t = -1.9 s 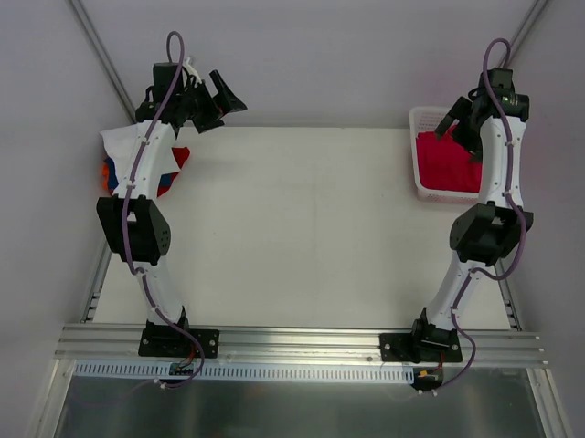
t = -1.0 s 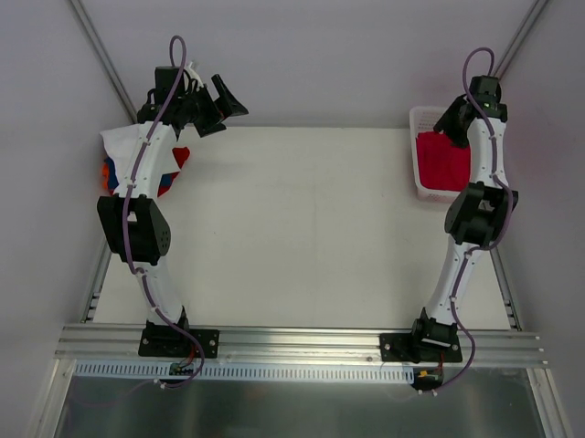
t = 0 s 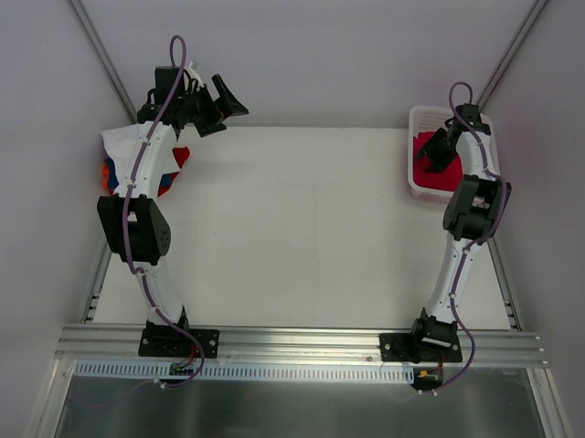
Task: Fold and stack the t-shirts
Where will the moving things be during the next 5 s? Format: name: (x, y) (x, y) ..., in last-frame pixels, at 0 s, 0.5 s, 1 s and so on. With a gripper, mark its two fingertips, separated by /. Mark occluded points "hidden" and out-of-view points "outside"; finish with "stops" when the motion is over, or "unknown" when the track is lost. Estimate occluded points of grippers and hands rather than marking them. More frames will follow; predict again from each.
crimson t-shirt: (447, 162) (443, 162) (443, 162) (443, 156) (400, 147) (370, 140) (343, 132) (325, 151) (320, 179) (318, 185) (319, 186)
white plastic basket: (452, 153) (448, 154) (448, 154) (448, 154) (446, 156) (442, 157) stops
robot's left gripper: (226, 126)/(247, 110) (226, 126)/(247, 110) (226, 125)/(247, 109) (226, 124)/(247, 108) (227, 124)/(248, 108) (228, 133)/(249, 118) (228, 134)/(249, 119) (230, 136)/(251, 122) (230, 137)/(252, 123) (232, 131)/(254, 117) (241, 140)/(262, 125)
robot's right gripper: (414, 161)/(424, 171) (415, 172)/(423, 181) (422, 180)/(422, 180) (435, 134)/(435, 134) (392, 81)/(392, 81) (357, 78)/(357, 78) outside (352, 49)/(352, 49) (324, 100)/(324, 100) (322, 117)/(322, 117) (355, 109)/(361, 132)

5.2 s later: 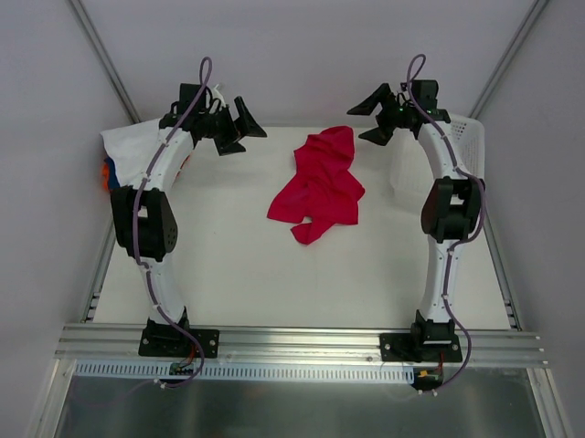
crimson t-shirt: (320, 186) (320, 186) (320, 186) (320, 186) (320, 186) (320, 186) (320, 186) (320, 186) (320, 187) (315, 182) (311, 174)
robot's left gripper: (247, 149)/(267, 134) (240, 185)/(264, 174) (233, 196)/(259, 188) (226, 195)/(253, 189) (225, 197)/(252, 191) (223, 196)/(252, 190) (226, 201)/(255, 196) (229, 201)/(258, 198) (229, 200)/(259, 197) (230, 200)/(260, 197) (234, 202)/(264, 198)
robot's right gripper: (348, 114)/(359, 136) (303, 147)/(314, 155) (298, 158)/(309, 164) (304, 169)/(323, 170) (302, 155)/(324, 150) (292, 161)/(311, 155) (294, 156)/(310, 149) (292, 162)/(307, 156) (301, 166)/(301, 166) (308, 122)/(308, 122) (338, 98)/(338, 98)

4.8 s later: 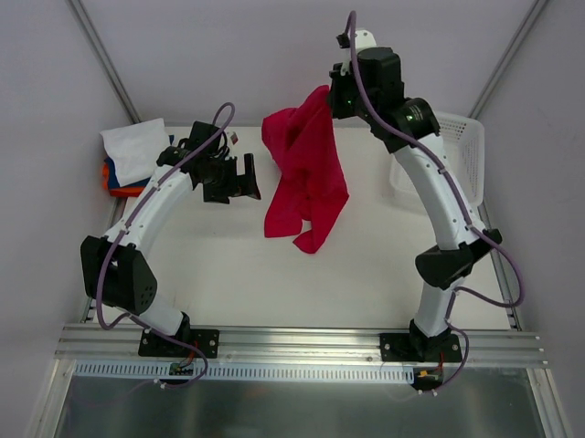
crimson t-shirt: (306, 169) (319, 184) (373, 181) (442, 196) (379, 194) (351, 199) (355, 206) stops
robot's left gripper: (230, 201)/(260, 197) (242, 205)/(272, 202) (243, 203)/(273, 200) (244, 200)/(274, 197) (243, 200)/(273, 197) (239, 204)/(269, 201) (263, 206)/(294, 206) (316, 237)/(344, 247) (349, 241)/(373, 253) (394, 260)/(415, 280) (397, 270)/(419, 288)
robot's right gripper: (329, 99)/(329, 99) (343, 103)/(343, 103) (459, 82)/(459, 82) (477, 73)/(477, 73) (336, 103)/(336, 103) (330, 108)/(358, 113) (364, 122)/(390, 127) (407, 113)/(427, 119) (406, 133)/(428, 140) (410, 144)/(434, 150) (413, 151)/(438, 155)

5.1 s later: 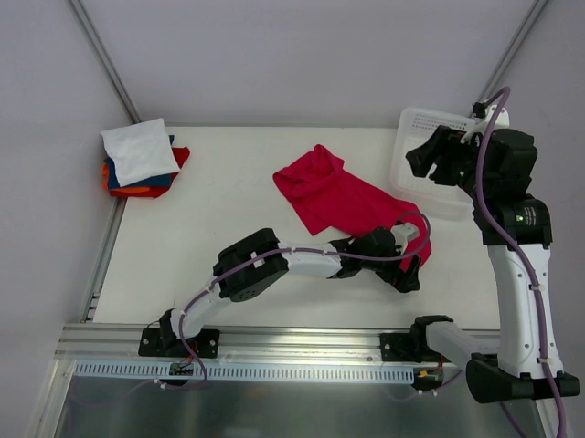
crimson t-shirt: (355, 206) (355, 206) (355, 206) (352, 208) (344, 213) (337, 217) (325, 222) (316, 223) (307, 224) stops
robot's left gripper: (398, 270)/(419, 287) (402, 267)/(422, 283) (399, 262)/(415, 272) (399, 261)/(408, 266) (404, 263)/(405, 264) (373, 276)/(373, 276) (289, 290)/(289, 290) (210, 268)/(210, 267) (196, 277)/(210, 271) (214, 290)/(237, 281) (236, 285)/(259, 281)
robot's right gripper: (410, 154)/(435, 157) (406, 160)/(430, 163) (408, 162)/(432, 164) (406, 162)/(430, 165) (406, 162)/(430, 164) (403, 170)/(427, 172) (398, 175)/(421, 177) (393, 179)/(416, 181) (386, 182)/(406, 185) stops

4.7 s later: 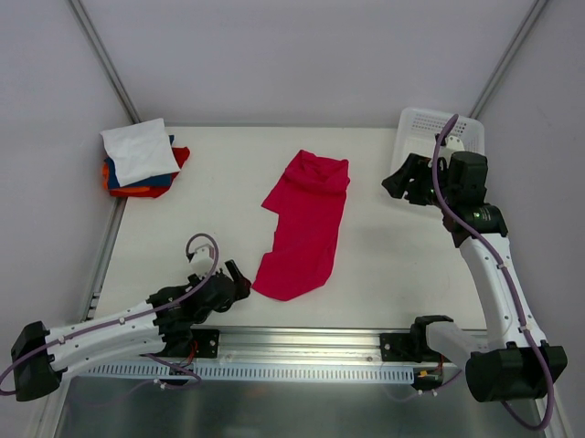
crimson t-shirt: (305, 224) (305, 224) (305, 224) (302, 225) (295, 226) (291, 227) (290, 227) (289, 226) (289, 224) (282, 205) (300, 203)
robot's left gripper: (224, 289)/(248, 282) (240, 284)/(260, 282) (259, 283)/(263, 283) (248, 281)/(249, 281) (231, 284)/(232, 284) (218, 279)/(219, 279) (217, 278)/(217, 278) (217, 279)/(217, 278) (218, 274)/(219, 273) (218, 233)/(219, 233) (168, 207)/(169, 207)
robot's right gripper: (384, 181)/(404, 185) (384, 182)/(404, 186) (384, 182)/(404, 186) (372, 188)/(390, 191) (325, 191)/(340, 189) (296, 163)/(305, 159) (293, 177)/(300, 174) (295, 184)/(297, 183) (298, 184)/(298, 184) (319, 134)/(319, 134) (408, 118)/(408, 117)

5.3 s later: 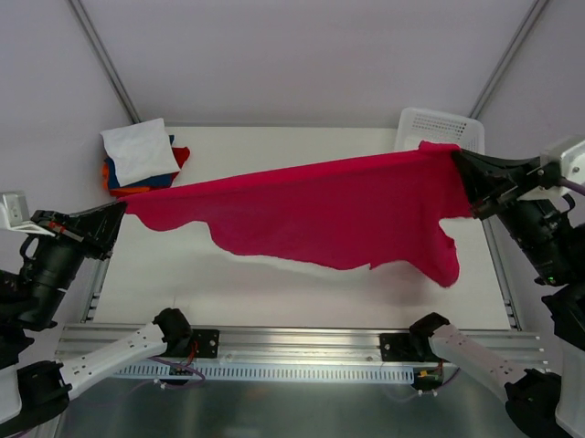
crimson t-shirt: (320, 210) (292, 230) (281, 229) (285, 229) (285, 228) (285, 222) (290, 213) stops
robot's left gripper: (119, 200)/(120, 200) (93, 198)/(94, 198) (98, 201)/(99, 201) (126, 199)/(127, 198) (173, 184)/(174, 184) (184, 164)/(185, 164) (196, 155)/(197, 155) (207, 145)/(208, 145) (192, 143)/(221, 142) (185, 163)/(217, 160) (216, 214)/(247, 211)
robot's right gripper: (458, 147)/(458, 147) (458, 155)/(458, 155) (453, 158)/(453, 158) (408, 158)/(408, 158) (374, 152)/(374, 152) (367, 141)/(367, 141) (363, 134)/(363, 133) (355, 137)/(355, 137) (347, 142)/(370, 135) (354, 150)/(380, 144) (341, 183)/(368, 177)

